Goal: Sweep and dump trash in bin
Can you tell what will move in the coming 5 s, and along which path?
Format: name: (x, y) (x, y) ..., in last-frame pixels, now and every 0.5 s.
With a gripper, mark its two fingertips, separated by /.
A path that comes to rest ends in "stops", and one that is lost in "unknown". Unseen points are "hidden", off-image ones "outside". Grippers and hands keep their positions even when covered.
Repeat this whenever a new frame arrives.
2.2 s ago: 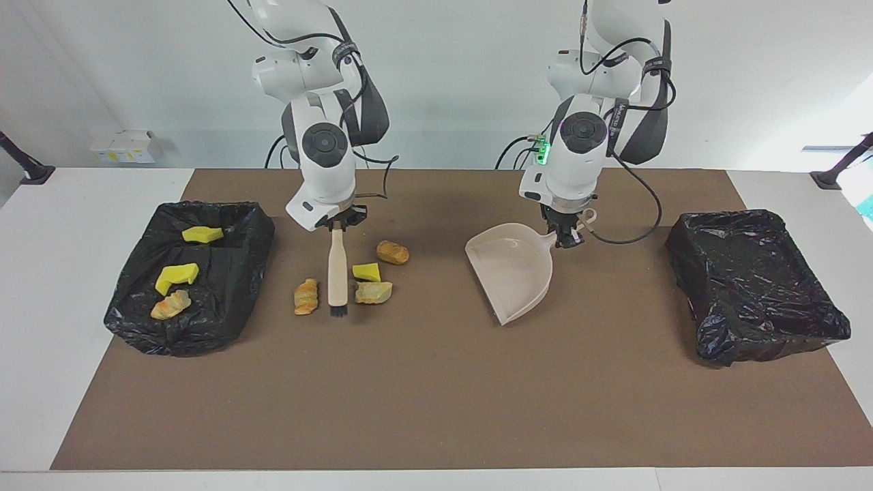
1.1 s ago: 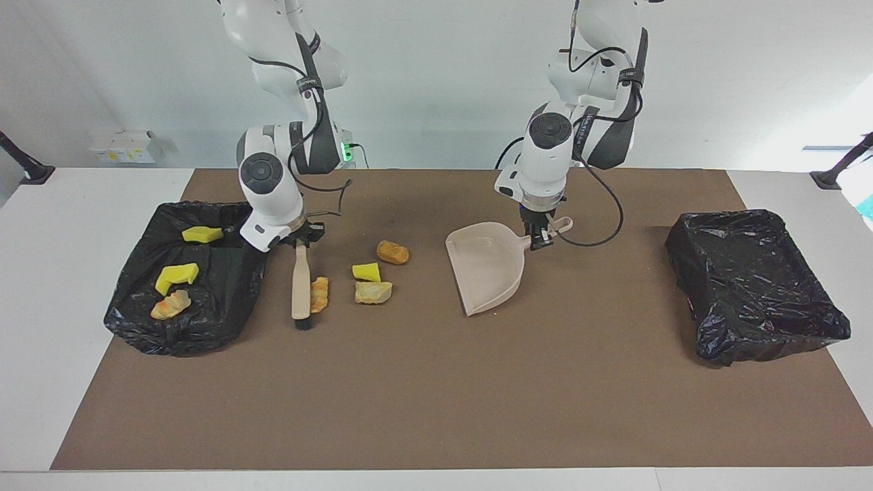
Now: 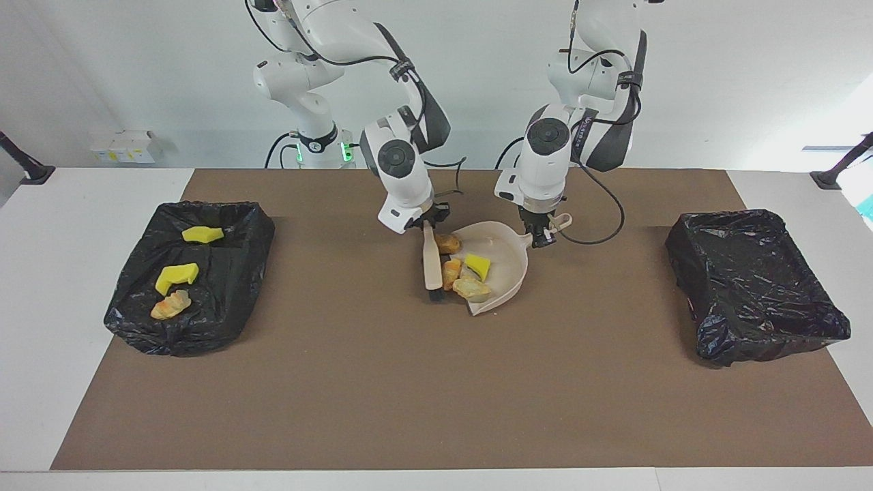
wooden-handled brush: (431, 258) (464, 244) (434, 230) (417, 232) (435, 230) (434, 222) (438, 203) (458, 197) (470, 198) (476, 193) (477, 192)
beige dustpan: (495, 262) (495, 262) (495, 262) (495, 262) (495, 262) (496, 263) (509, 267) (552, 271) (616, 272) (693, 266) (747, 257)
striped orange croissant: (452, 273) (480, 263) (477, 263) (477, 263) (477, 263) (479, 264) (493, 267) (534, 271) (595, 271) (670, 263) (724, 255)
yellow sponge piece: (477, 266) (506, 271) (506, 271) (506, 271) (506, 271) (507, 273) (519, 279) (562, 284) (629, 286) (711, 279) (767, 268)
pale bread piece: (471, 288) (486, 288) (484, 286) (484, 286) (484, 286) (484, 287) (494, 291) (535, 296) (602, 298) (683, 291) (739, 283)
brown bread roll: (445, 244) (450, 243) (450, 243) (453, 243) (462, 242) (471, 240) (488, 243) (528, 245) (585, 244) (654, 239) (703, 232)
robot's left gripper: (530, 237)/(536, 246) (530, 237)/(536, 246) (530, 237)/(536, 246) (530, 238)/(536, 247) (530, 239)/(536, 248) (531, 239)/(536, 248) (545, 247)/(550, 257) (588, 261)/(593, 272) (660, 253)/(666, 265) (746, 241)/(756, 253) (807, 224)/(819, 235)
robot's right gripper: (421, 228)/(430, 226) (456, 213)/(465, 211) (430, 193)/(440, 191) (404, 200)/(414, 199) (437, 195)/(446, 194) (425, 188)/(434, 187) (431, 168)/(440, 167) (453, 165)/(462, 165) (462, 175)/(471, 175) (457, 168)/(484, 168) (447, 166)/(480, 166)

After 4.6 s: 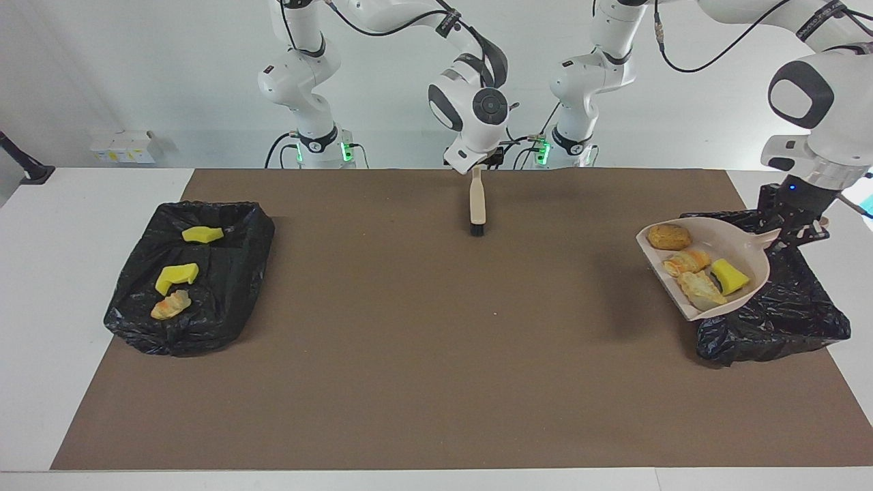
beige dustpan: (709, 265) (757, 255) (807, 251) (830, 245) (841, 244) (830, 253) (791, 268) (718, 282) (607, 293) (538, 298) (494, 306)
striped orange croissant: (686, 261) (734, 254) (772, 252) (752, 302) (741, 308) stops
yellow sponge piece: (728, 277) (777, 266) (821, 259) (778, 260) (766, 264) (765, 265) hidden (765, 265) stops
pale bread piece: (700, 289) (749, 281) (796, 277) (735, 280) (724, 279) (724, 278) (724, 278) hidden (724, 278) stops
brown bread roll: (668, 237) (712, 231) (754, 229) (750, 241) (723, 255) (718, 258) (718, 258) hidden (718, 258) stops
robot's left gripper: (762, 238)/(772, 249) (817, 221)/(828, 232) (865, 209)/outside outside outside outside (841, 215)/(858, 224) (764, 234)/(779, 243) (640, 245)/(653, 253) (542, 242)/(556, 246) (489, 259)/(502, 260)
robot's right gripper: (455, 167)/(487, 166) (443, 166)/(476, 165) (396, 167)/(433, 156) (333, 173)/(375, 160) (245, 176)/(294, 164) (178, 184)/(230, 171) (164, 182)/(216, 178) (180, 179)/(230, 179) (185, 176)/(234, 176) stops

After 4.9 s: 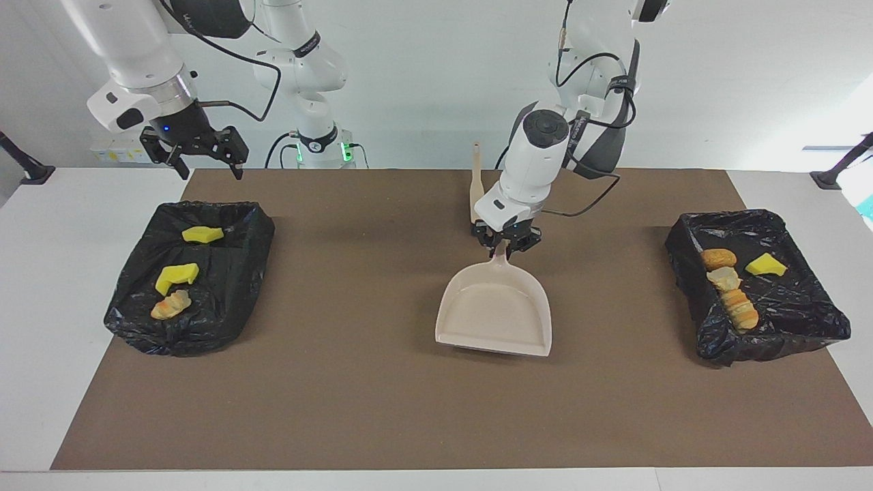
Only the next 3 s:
beige dustpan: (495, 304) (490, 312) (486, 319) stops
robot's left gripper: (494, 255)/(507, 257) (482, 269)/(495, 269) (477, 279)/(489, 280) (480, 283)/(500, 284) (504, 287)/(543, 292) (587, 262)/(632, 267) (639, 194)/(688, 199)

